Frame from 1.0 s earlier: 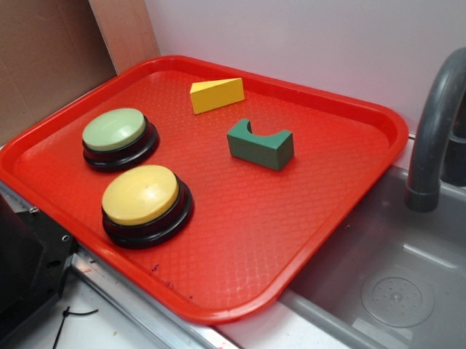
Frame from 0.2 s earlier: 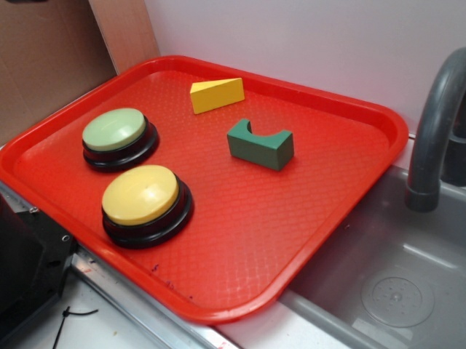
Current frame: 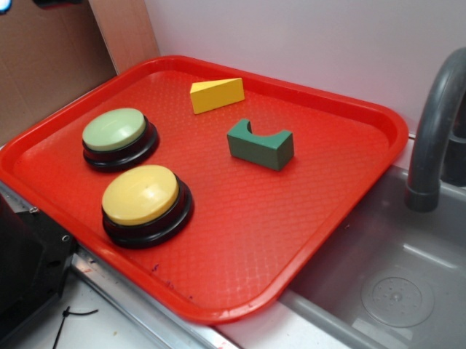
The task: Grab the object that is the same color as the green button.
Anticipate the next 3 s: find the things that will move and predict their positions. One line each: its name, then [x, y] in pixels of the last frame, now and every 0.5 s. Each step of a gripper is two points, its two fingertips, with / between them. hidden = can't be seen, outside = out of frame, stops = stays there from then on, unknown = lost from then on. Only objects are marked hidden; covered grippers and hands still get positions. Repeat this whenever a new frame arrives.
green arch block: [260, 145] [260, 145] [260, 145] [257, 142] [245, 126] [232, 109] [220, 93]
robot's right gripper: [14, 12]/[73, 5] [85, 44]/[151, 19] [164, 96]/[218, 65] [210, 136]/[259, 105] [229, 156]/[271, 132] [232, 154]/[262, 136] [198, 107]/[234, 97]

